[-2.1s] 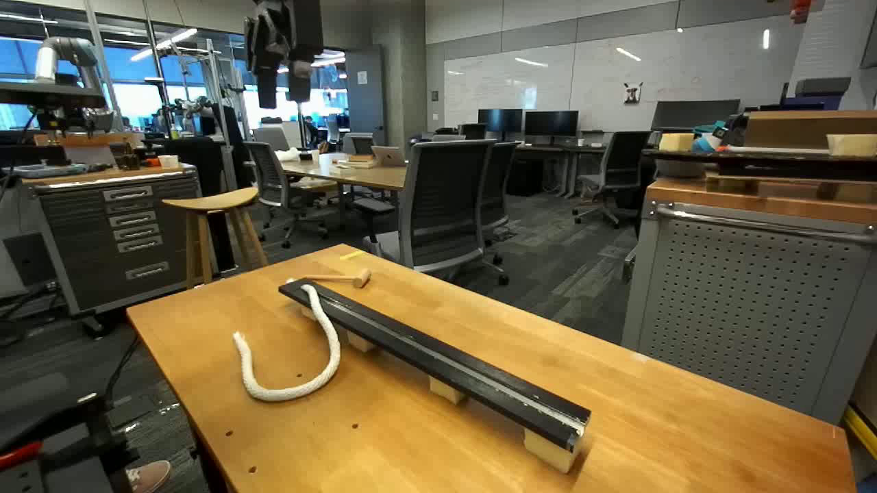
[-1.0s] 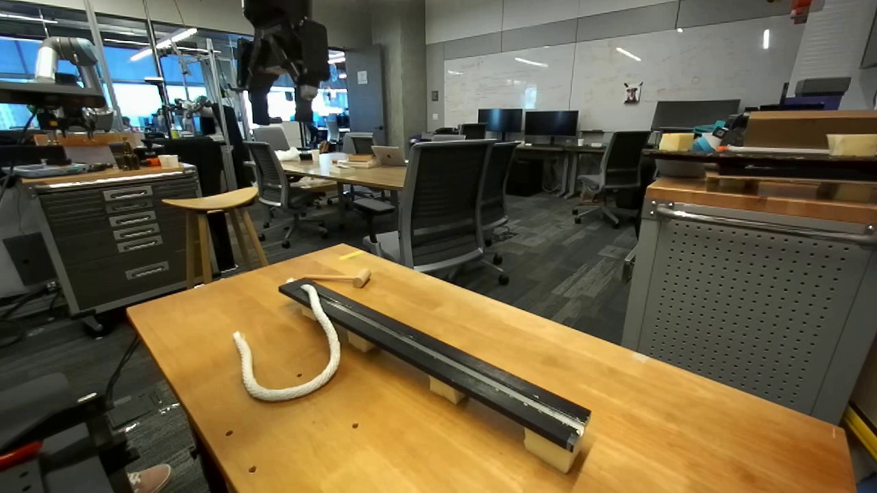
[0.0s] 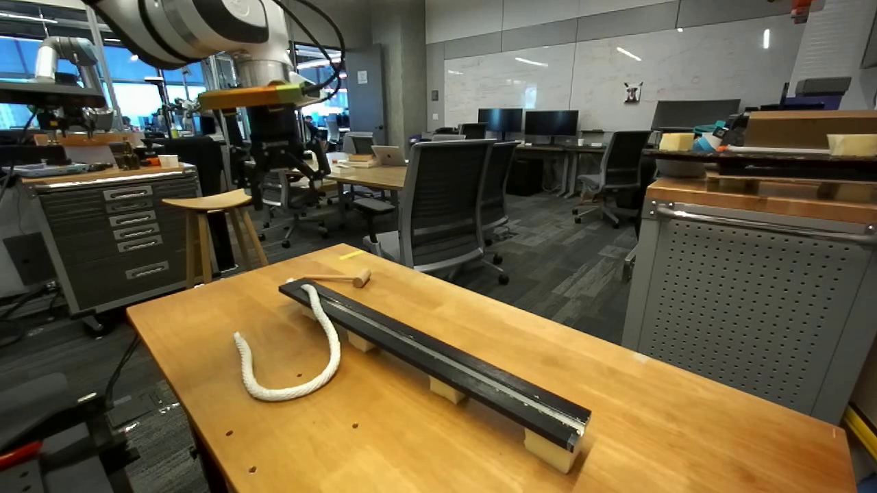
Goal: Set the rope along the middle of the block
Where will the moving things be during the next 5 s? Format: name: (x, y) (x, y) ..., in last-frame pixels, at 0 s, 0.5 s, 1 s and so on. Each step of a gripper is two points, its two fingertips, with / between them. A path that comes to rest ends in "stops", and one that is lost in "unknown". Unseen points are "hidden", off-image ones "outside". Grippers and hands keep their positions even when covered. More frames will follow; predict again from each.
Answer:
white rope: (292, 356) (292, 356) (292, 356) (292, 356) (292, 356) (292, 356) (292, 356) (292, 356) (290, 355) (297, 338) (304, 321)
gripper: (314, 204)/(262, 210) (290, 252)/(240, 259) (241, 287)/(189, 292) (239, 310)/(186, 318) (256, 324)/(204, 331) (268, 329)/(218, 335) (262, 339)/(215, 344) (252, 343)/(234, 345) (247, 339)/(242, 339) (263, 318)/(258, 319) (308, 273)/(304, 273)

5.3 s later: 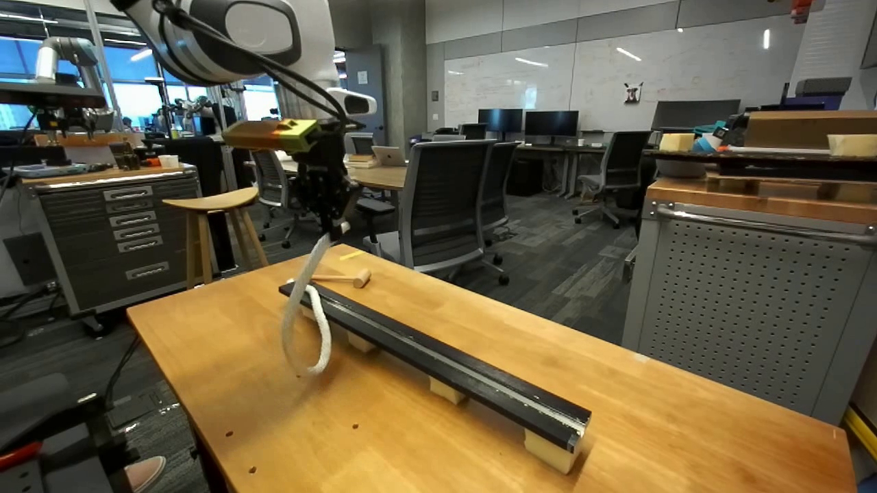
white rope: (308, 310) (348, 281) (388, 252) (411, 260) (422, 292) (425, 305) (427, 302) (426, 311) (424, 328) (422, 346) (426, 352)
gripper: (336, 239)/(332, 238) (394, 213)/(390, 211) (458, 206)/(455, 203) (491, 233)/(490, 230) (522, 281)/(523, 277) (525, 287)/(527, 284) (531, 276)/(532, 274) (529, 280)/(531, 277) (526, 297)/(528, 294) (512, 349)/(514, 346) (527, 370)/(529, 366)

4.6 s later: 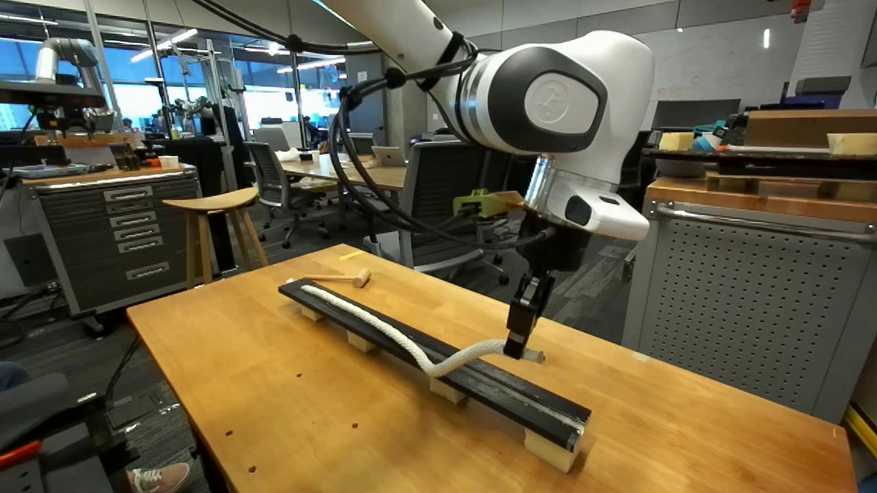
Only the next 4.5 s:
gripper: (512, 354)/(514, 351) (532, 374)/(534, 371) (540, 398)/(543, 394) (548, 409)/(550, 406) (552, 410)/(554, 407) (553, 409)/(555, 406) (554, 412)/(556, 409) (562, 421)/(576, 404) (563, 380)/(579, 350) (542, 333)/(536, 310)

